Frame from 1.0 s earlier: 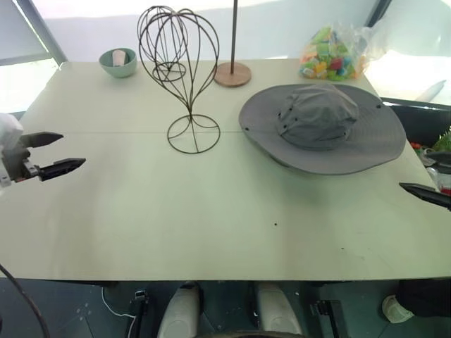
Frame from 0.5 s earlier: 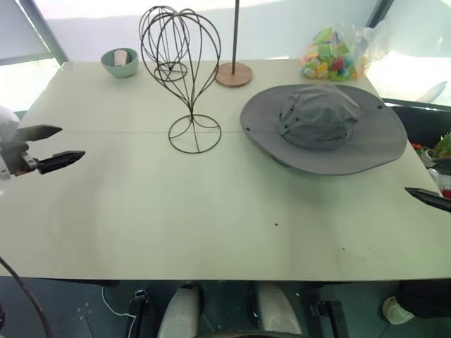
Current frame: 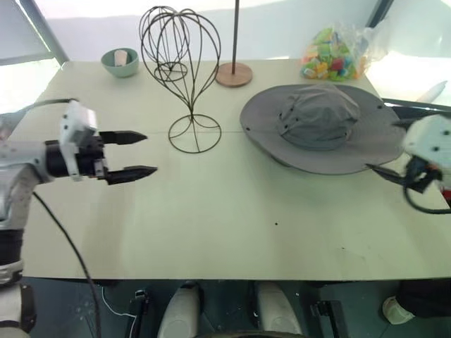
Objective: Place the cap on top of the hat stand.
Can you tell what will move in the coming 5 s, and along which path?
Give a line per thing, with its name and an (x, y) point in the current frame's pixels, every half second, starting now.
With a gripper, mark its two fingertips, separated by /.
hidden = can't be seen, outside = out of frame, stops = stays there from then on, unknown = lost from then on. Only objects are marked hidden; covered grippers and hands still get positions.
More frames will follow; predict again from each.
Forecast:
gray wide-brimmed hat: (323, 127) (323, 127) (320, 124) (309, 88) (276, 46) (223, 42) (170, 37) (157, 41) (158, 40) (152, 42) (159, 51)
left gripper: (148, 137)/(158, 168) (188, 127)/(198, 160) (192, 129)/(203, 161) (181, 120)/(195, 150) (135, 111)/(155, 137) (85, 107)/(112, 130) (35, 103)/(69, 124) (33, 99)/(67, 121) (39, 104)/(73, 125) (45, 104)/(78, 125) (47, 104)/(79, 125)
right gripper: (391, 124)/(365, 164) (325, 154)/(314, 189) (317, 158)/(312, 169) (315, 117)/(312, 121) (295, 73)/(293, 77) (255, 69)/(254, 73) (215, 65)/(216, 68) (203, 77)/(205, 81) (201, 65)/(202, 68) (195, 63)/(199, 99) (225, 60)/(224, 101)

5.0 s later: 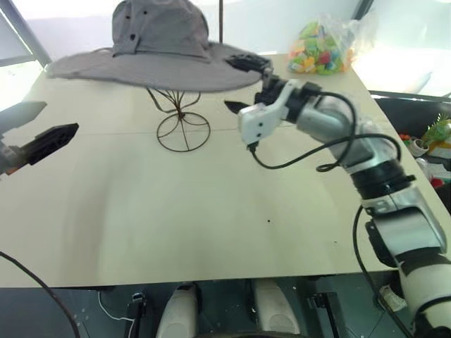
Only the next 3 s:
gray wide-brimmed hat: (159, 51) (161, 54) (165, 60) (168, 67) (170, 75) stops
left gripper: (47, 104)/(79, 125) (52, 101)/(82, 122) (54, 103)/(83, 123) (48, 107)/(78, 127) (43, 111)/(73, 130) (26, 119)/(55, 137) (6, 132)/(34, 146)
right gripper: (225, 60)/(224, 101) (227, 70)/(228, 88) (228, 77)/(230, 83) (231, 82)/(232, 103) (233, 87)/(235, 122) (286, 94)/(279, 125) (343, 99)/(329, 129)

